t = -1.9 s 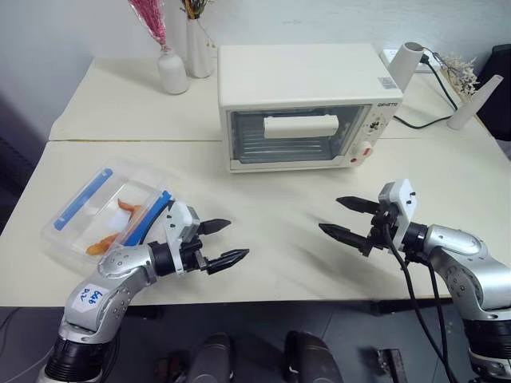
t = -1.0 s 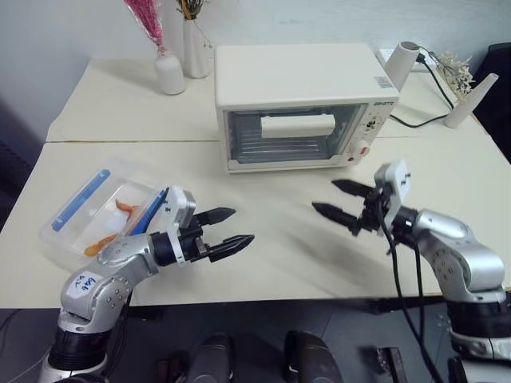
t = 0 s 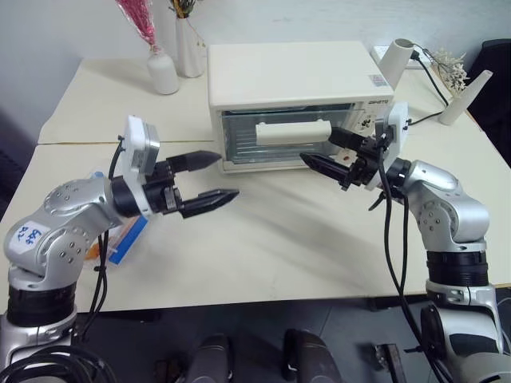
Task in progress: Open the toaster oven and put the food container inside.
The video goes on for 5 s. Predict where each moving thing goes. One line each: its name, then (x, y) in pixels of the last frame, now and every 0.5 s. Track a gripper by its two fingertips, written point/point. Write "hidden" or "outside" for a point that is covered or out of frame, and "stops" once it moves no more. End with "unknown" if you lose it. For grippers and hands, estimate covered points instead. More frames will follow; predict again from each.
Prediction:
glass toaster oven door with white handle: (287, 140) (287, 148) (288, 156) (291, 183) (291, 196) stops
clear food container with blue clips: (101, 220) (100, 221) (98, 221) (106, 218) (108, 217) (111, 215) (113, 215) (113, 215) (114, 210) (121, 210) (180, 201)
left gripper: (222, 156)/(240, 191) (229, 142)/(237, 160) (236, 132)/(237, 136) (248, 188)/(250, 191) (249, 201)/(251, 204) (161, 169)/(186, 181) (98, 206)/(108, 219) (94, 222)/(99, 231) (75, 230)/(80, 236) (72, 206)/(76, 212) (132, 180)/(135, 185)
right gripper: (323, 131)/(299, 155) (322, 146)/(298, 169) (322, 159)/(297, 181) (368, 175)/(347, 202) (373, 176)/(355, 205) (344, 163)/(334, 196) (317, 160)/(312, 195) (318, 163)/(314, 199) (328, 165)/(321, 200) (339, 167)/(331, 201) (362, 171)/(350, 203)

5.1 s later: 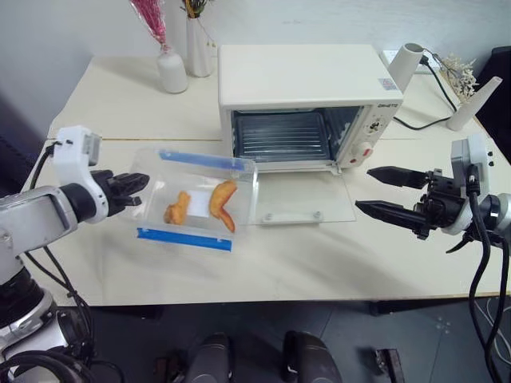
clear food container with blue clips: (194, 199) (274, 200) (292, 185) (288, 190) (286, 189) (285, 184) (286, 164) (286, 144) (285, 134) stops
left gripper: (147, 176)/(149, 180) (230, 167)/(232, 171) (250, 152)/(252, 157) (254, 142)/(257, 146) (236, 202)/(238, 205) (230, 229)/(232, 232) (245, 195)/(246, 198) (259, 162)/(260, 165) (260, 147)/(262, 149) (201, 153)/(207, 189) (209, 166)/(211, 208)
right gripper: (366, 172)/(354, 203) (386, 173)/(369, 203) (393, 176)/(372, 205) (385, 182)/(366, 208) (343, 224)/(335, 237) (311, 243)/(310, 247) (309, 203)/(308, 206) (307, 163)/(306, 166) (307, 144)/(306, 148) (342, 231)/(340, 233) (338, 220)/(337, 223)

